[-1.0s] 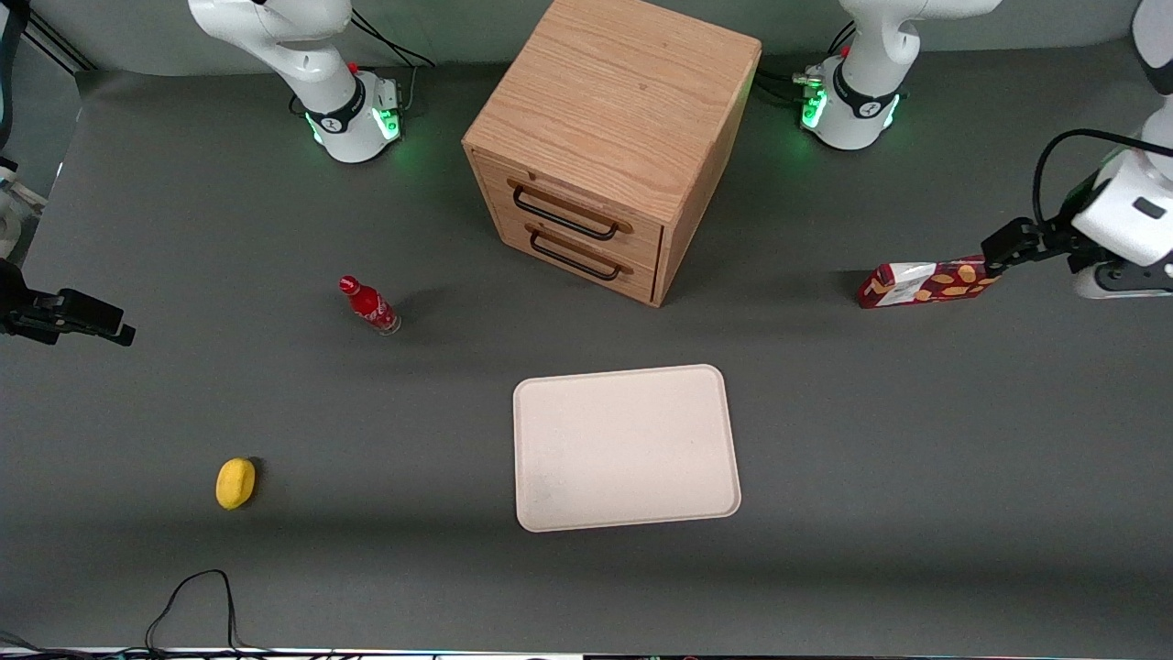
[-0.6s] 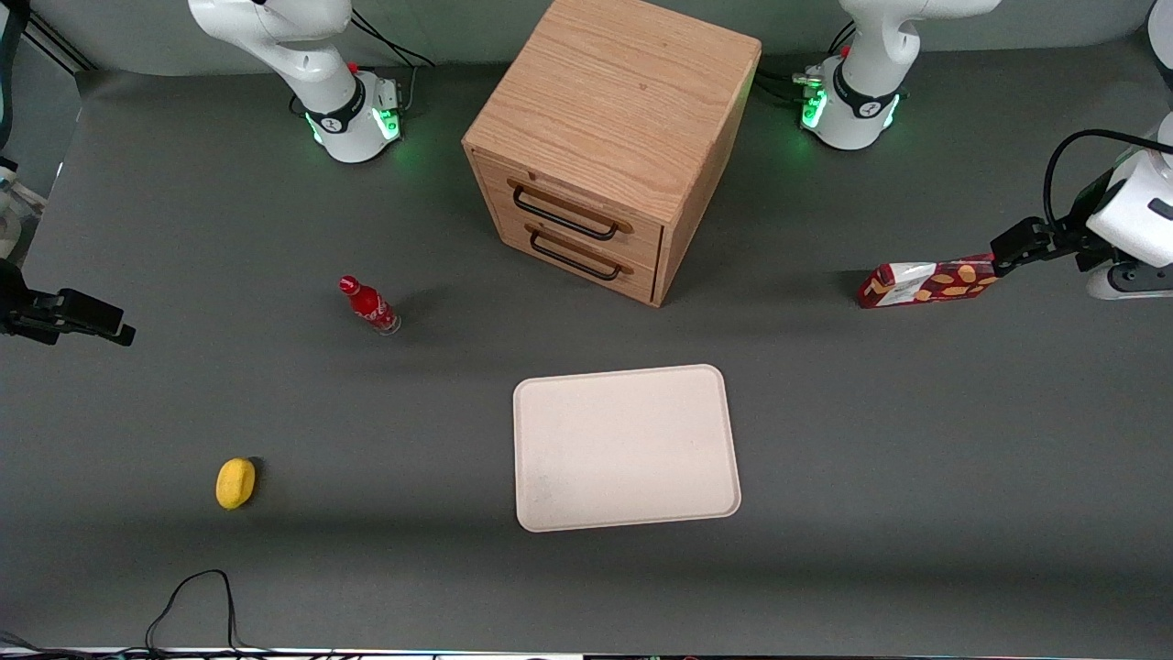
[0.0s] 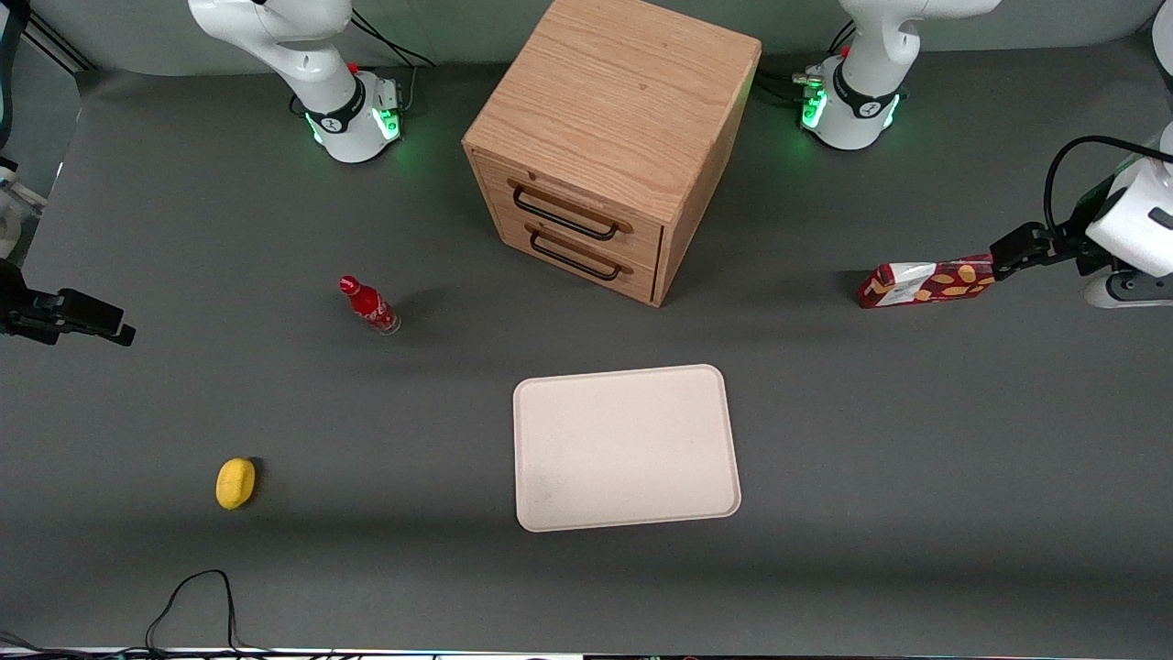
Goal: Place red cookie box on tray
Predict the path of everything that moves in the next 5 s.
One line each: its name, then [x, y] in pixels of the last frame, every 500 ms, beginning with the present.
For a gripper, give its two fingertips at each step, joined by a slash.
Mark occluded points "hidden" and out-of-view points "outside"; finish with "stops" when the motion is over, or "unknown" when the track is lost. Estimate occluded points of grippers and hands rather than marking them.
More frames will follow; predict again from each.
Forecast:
red cookie box: [931, 280] [931, 280] [931, 280] [931, 280] [931, 280] [931, 280] [931, 280] [931, 280] [934, 285] [943, 286] [1006, 278]
gripper: [997, 274]/[1076, 268] [976, 252]/[1054, 253] [998, 210]/[1073, 233] [985, 123]/[1046, 160] [982, 150]/[1018, 198] [962, 220]/[981, 269] [949, 251]/[962, 297] [943, 256]/[955, 300] [944, 277]/[947, 288] [949, 281]/[949, 283] [1030, 266]/[1031, 269]

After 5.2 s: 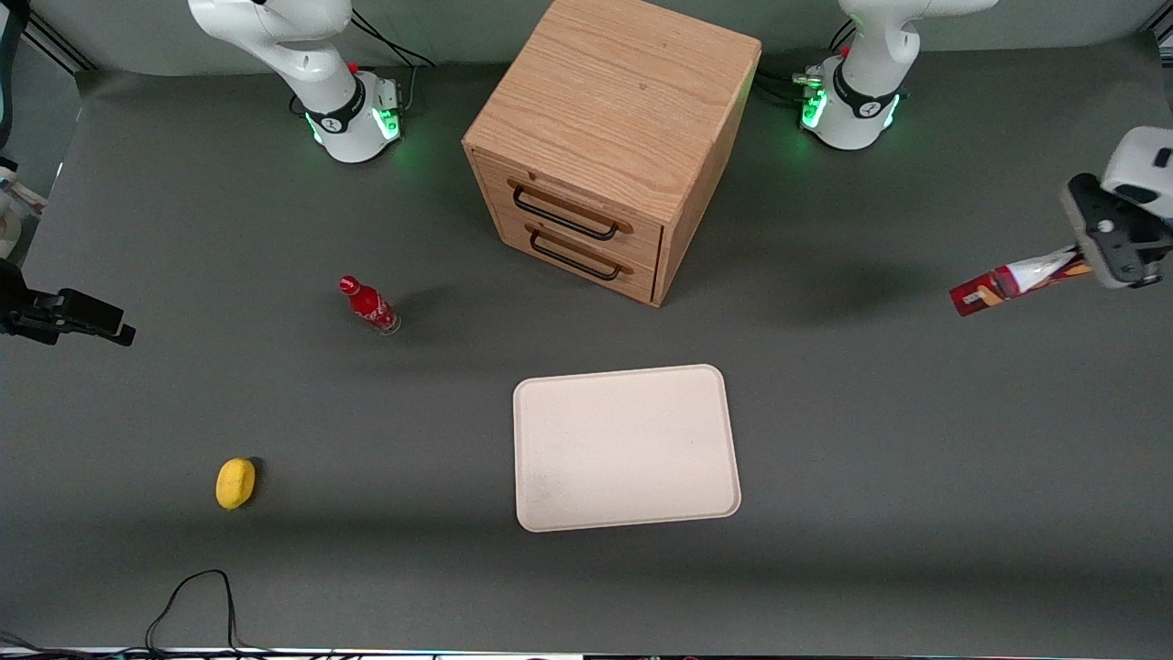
red cookie box: [1034, 275] [1011, 315] [881, 364] [769, 403] [728, 424] [716, 435] stops
gripper: [1068, 257]/[1070, 259] [1057, 288]/[1059, 290] [893, 339]/[896, 341] [752, 396]/[754, 396] [720, 414]/[722, 414] [709, 428]/[711, 428] [711, 429]/[713, 429] [697, 431]/[728, 429] [695, 431]/[749, 427] [759, 381]/[823, 381] [912, 279]/[985, 276]

